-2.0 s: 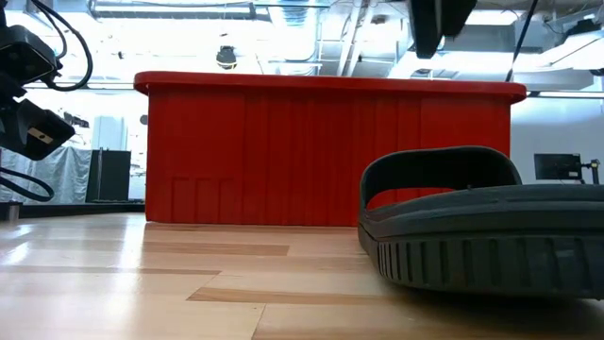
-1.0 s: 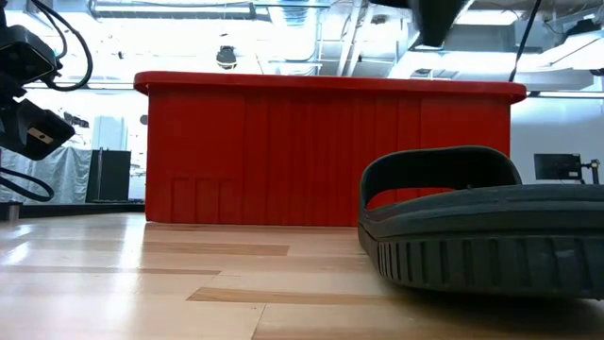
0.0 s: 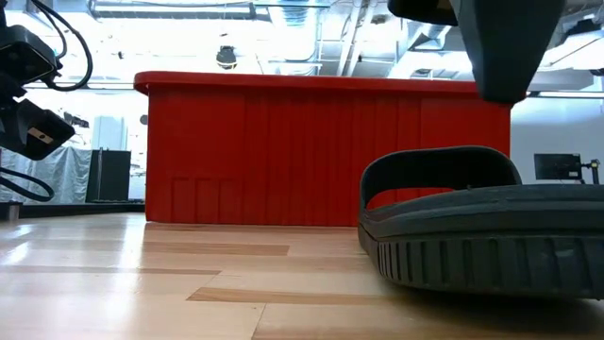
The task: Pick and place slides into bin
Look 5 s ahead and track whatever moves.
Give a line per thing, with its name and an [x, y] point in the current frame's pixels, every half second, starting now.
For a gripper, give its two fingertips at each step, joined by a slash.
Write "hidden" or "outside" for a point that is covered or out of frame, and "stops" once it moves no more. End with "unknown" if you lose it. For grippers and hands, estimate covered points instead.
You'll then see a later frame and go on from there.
black slide sandal: [500, 223] [500, 223] [500, 236] [496, 242] [496, 242] [502, 240] [505, 240] [515, 233] [534, 161] [549, 116] [515, 78]
robot's right gripper: outside/[510, 102] outside/[496, 102] outside/[583, 211] outside/[587, 308] [562, 336]/[495, 281] outside outside [593, 249]/[592, 249] outside outside outside

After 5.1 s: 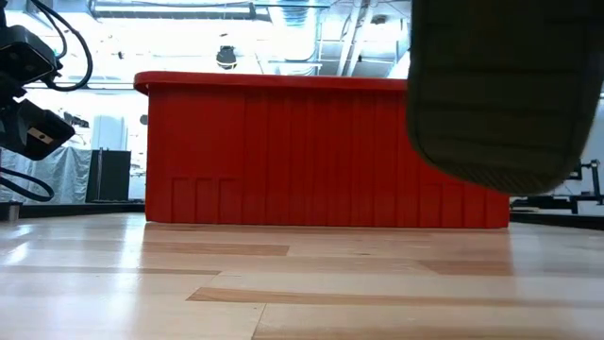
black slide sandal: [506, 71] [409, 27] [355, 5] hidden [330, 5] [332, 24] [334, 65] [332, 118] hidden hidden hidden
robot's right gripper: outside outside outside outside outside outside [337, 5]/[337, 5] [340, 60]/[340, 60] [343, 98]/[343, 98] [342, 121]/[342, 121] [349, 139]/[349, 139]

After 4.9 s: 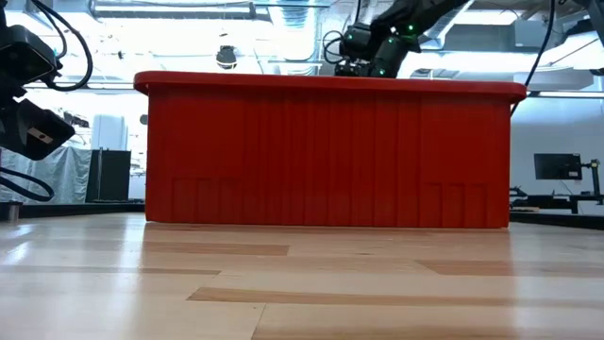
robot's right gripper: [347, 135]/[347, 135] [358, 155]/[358, 155] [357, 156]/[357, 156] [363, 158]/[363, 158] [362, 158]/[361, 158] [360, 157]/[358, 158] [353, 148]/[352, 145] [347, 75]/[348, 75] outside outside outside

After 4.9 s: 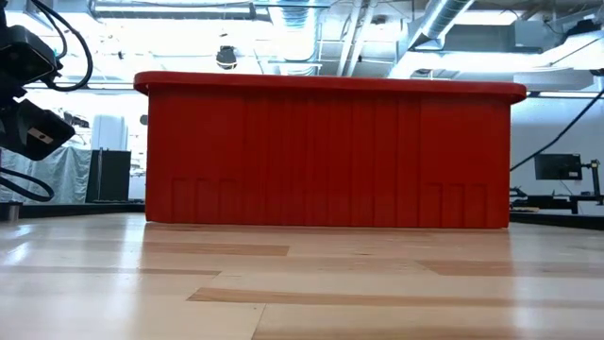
robot's right gripper: outside outside outside outside outside [551, 78]/[551, 78] [551, 96]/[551, 96] stops

